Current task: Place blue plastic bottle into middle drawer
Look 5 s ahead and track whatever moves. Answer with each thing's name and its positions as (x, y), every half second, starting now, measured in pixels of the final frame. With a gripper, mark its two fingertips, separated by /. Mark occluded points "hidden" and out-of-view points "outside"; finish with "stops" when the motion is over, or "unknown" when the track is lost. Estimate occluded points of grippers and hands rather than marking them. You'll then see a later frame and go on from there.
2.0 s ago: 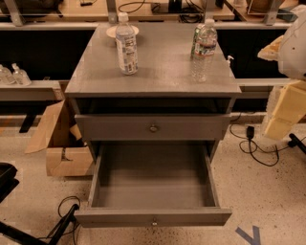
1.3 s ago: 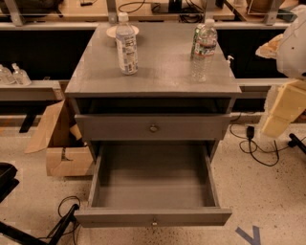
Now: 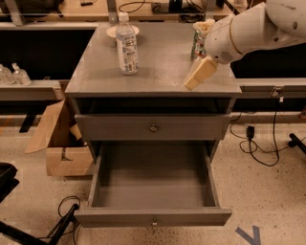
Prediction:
robot gripper with yellow fingers: (186, 87)/(194, 25) (176, 81)/(188, 24) (165, 75)/(183, 23) (150, 67)/(169, 19) (143, 63)/(163, 18) (138, 63)/(160, 19) (127, 66)/(153, 23) (117, 65)/(145, 24) (113, 59)/(142, 19) (112, 53)/(139, 17) (113, 48)/(133, 20)

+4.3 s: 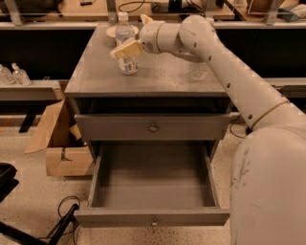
clear plastic bottle with white label: (127, 46) (127, 45) (127, 45) (127, 44) (126, 44) (129, 42) (135, 46) (141, 59) (146, 80) (151, 99) (153, 105)
robot gripper with yellow fingers: (111, 55)/(142, 16) (112, 49)/(135, 19) (114, 44)/(129, 23) (114, 41)/(125, 25) (113, 41)/(124, 25) (115, 40)/(127, 23) (121, 45)/(135, 27) (126, 58)/(143, 38) (130, 79)/(149, 58) (135, 100)/(156, 78) (136, 106)/(157, 84)

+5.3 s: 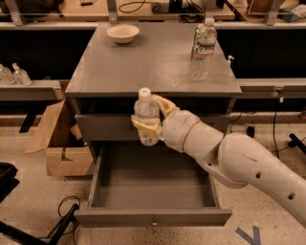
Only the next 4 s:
clear plastic bottle with white label: (147, 118) (135, 140) (129, 152) (126, 159) (123, 166) (128, 171) (133, 174) stops
robot gripper with yellow fingers: (132, 118)/(151, 97) (123, 144)/(137, 121) (119, 157)/(130, 134) (117, 164)/(127, 142) (116, 172)/(124, 150) (120, 176)/(128, 155) (125, 178)/(132, 158) stops

